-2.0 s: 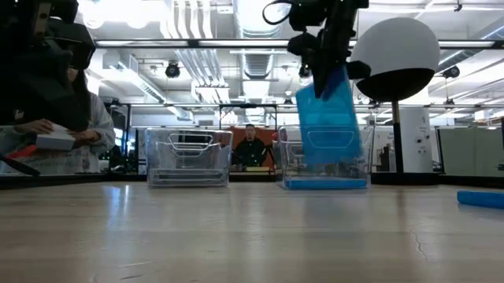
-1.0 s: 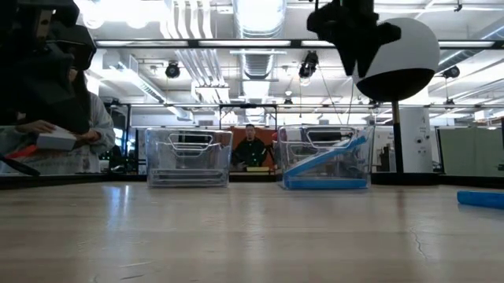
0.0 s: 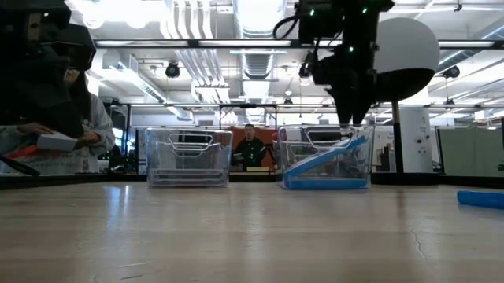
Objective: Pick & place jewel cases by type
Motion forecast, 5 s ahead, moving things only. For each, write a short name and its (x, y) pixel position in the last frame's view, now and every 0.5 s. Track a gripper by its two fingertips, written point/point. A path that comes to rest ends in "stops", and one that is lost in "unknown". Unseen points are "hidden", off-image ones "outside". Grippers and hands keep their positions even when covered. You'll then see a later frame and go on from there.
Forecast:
blue plastic disc case: (326, 156) (324, 158) (326, 156) (326, 156) (326, 156) (327, 156) (329, 156) (328, 153) (317, 150) (304, 147) (293, 150)
blue plastic disc case: (326, 183) (327, 183) (330, 183) (330, 183) (330, 183) (330, 183) (330, 183) (327, 183) (314, 183) (300, 183) (289, 185)
clear plastic bin: (325, 157) (326, 157) (328, 157) (328, 157) (328, 157) (328, 157) (328, 157) (325, 157) (313, 157) (300, 157) (289, 156)
robot's right gripper: (344, 127)/(356, 125) (357, 150)/(346, 143) (333, 133)/(331, 129) (311, 105)/(315, 106) (297, 139)/(307, 137) (301, 157)/(307, 155) (307, 160)/(314, 158) (305, 152)/(311, 151) (323, 167)/(332, 164) (313, 156)/(321, 156) (293, 137)/(303, 142)

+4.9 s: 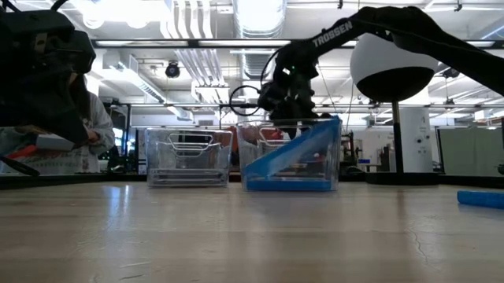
blue plastic disc case: (293, 149) (292, 150) (283, 150) (314, 152) (323, 153) (323, 153) (323, 153) (319, 156) (311, 159) (302, 157) (283, 156)
blue plastic disc case: (289, 185) (288, 185) (277, 186) (312, 187) (321, 188) (321, 188) (321, 188) (324, 188) (324, 187) (318, 186) (300, 185)
clear plastic bin: (289, 156) (288, 156) (278, 154) (312, 153) (321, 152) (321, 152) (321, 152) (324, 152) (325, 153) (319, 154) (300, 155)
robot's left gripper: (84, 139)/(84, 139) (84, 139)/(84, 139) (81, 140)/(81, 140) (79, 141)/(79, 141) (79, 140)/(79, 140) (85, 130)/(85, 130) (82, 131)/(82, 131) (81, 131)/(81, 131) (79, 129)/(79, 129) (68, 129)/(68, 129) (64, 130)/(64, 130)
robot's right gripper: (295, 139)/(305, 144) (303, 149)/(316, 152) (291, 134)/(310, 147) (300, 145)/(317, 155) (297, 127)/(306, 134) (325, 80)/(345, 87) (338, 113)/(365, 115) (357, 145)/(382, 142) (318, 143)/(342, 145) (324, 145)/(345, 149) (308, 124)/(308, 125)

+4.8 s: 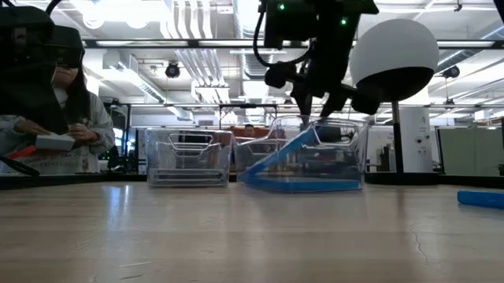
blue plastic disc case: (282, 154) (285, 158) (285, 159) (284, 160) (274, 146) (262, 129) (255, 120) (268, 148) (281, 176) stops
blue plastic disc case: (302, 185) (297, 185) (296, 185) (296, 185) (289, 184) (280, 183) (274, 182) (278, 183) stops
clear plastic bin: (302, 155) (298, 156) (297, 156) (297, 156) (290, 156) (281, 157) (275, 158) (278, 157) stops
robot's left gripper: (64, 130)/(64, 130) (64, 129)/(64, 129) (74, 126)/(74, 126) (74, 124)/(74, 124) (69, 123)/(69, 123) (65, 123)/(65, 123) (76, 114)/(76, 114) (84, 108)/(84, 108) (85, 109)/(85, 109) (93, 106)/(93, 106) (92, 83)/(92, 82)
robot's right gripper: (307, 125)/(316, 127) (308, 99)/(308, 99) (300, 135)/(315, 140) (305, 149)/(326, 155) (293, 141)/(307, 148) (283, 134)/(286, 136) (277, 86)/(279, 86) (285, 116)/(286, 117) (284, 127)/(296, 127) (381, 40)/(393, 52) outside

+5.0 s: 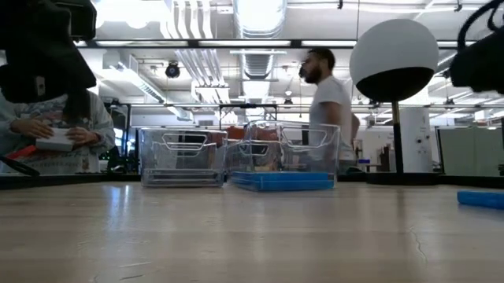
blue plastic disc case: (495, 200) (434, 202) (373, 205) (338, 206) (315, 165) (309, 148) (289, 125) (279, 122) (282, 157) (283, 169) (283, 169)
robot's left gripper: (92, 83)/(92, 82) (91, 97)/(91, 97) (181, 124)/(181, 124) (222, 191)/(222, 191) (225, 212)/(225, 212) (212, 206)/(212, 206) (172, 119)/(172, 119) (155, 69)/(155, 69) (137, 74)/(137, 74) (146, 17)/(146, 17) (128, 15)/(128, 15)
robot's right gripper: outside (302, 106)/(328, 132) (427, 138)/(465, 149) (413, 217)/(458, 233) (308, 134)/(335, 159) (316, 138)/(324, 145) (308, 33)/(309, 34) (285, 104)/(295, 116) (295, 118)/(305, 125) (298, 29)/(310, 50) outside

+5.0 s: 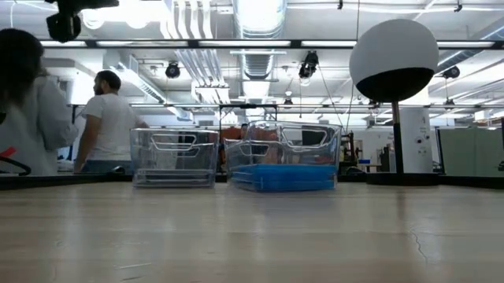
robot's left gripper: (128, 15)/(128, 15) (107, 27)/(107, 27) (80, 76)/(80, 76) (80, 141)/(80, 141) (74, 144)/(74, 144) (74, 143)/(74, 143) (87, 128)/(87, 128) (121, 72)/(121, 72) (121, 78)/(121, 78) stops
robot's right gripper: outside outside/(362, 11) (387, 76)/(384, 93) (390, 60)/(388, 77) (385, 64)/(385, 80) (382, 75)/(383, 90) (382, 76)/(383, 91) (381, 79)/(383, 93) (381, 79)/(383, 93) (437, 42)/(414, 52) (418, 59)/(402, 74)

